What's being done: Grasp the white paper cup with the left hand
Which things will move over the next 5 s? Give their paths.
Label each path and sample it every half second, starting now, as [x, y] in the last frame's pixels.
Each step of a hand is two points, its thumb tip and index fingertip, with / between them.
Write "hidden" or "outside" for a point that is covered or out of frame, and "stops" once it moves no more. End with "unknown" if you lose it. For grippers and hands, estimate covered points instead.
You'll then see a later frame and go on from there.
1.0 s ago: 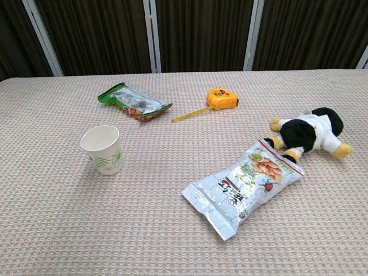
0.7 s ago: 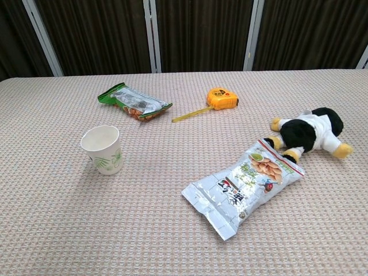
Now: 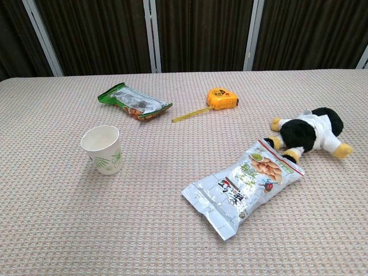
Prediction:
white paper cup: [103, 150] [103, 150] [103, 150] [103, 151] [120, 144] [109, 155] [97, 152] [95, 156] [102, 154] [120, 144] [114, 155]
five-fingered robot hand: outside [13, 146]/[37, 91] [75, 158]/[99, 101] [95, 163]/[110, 124] [117, 154]/[121, 121] [106, 167]/[110, 137] [90, 168]/[103, 122] [104, 173]/[115, 142] [115, 168]/[120, 142] [135, 153]/[134, 125] [118, 157]/[117, 131]

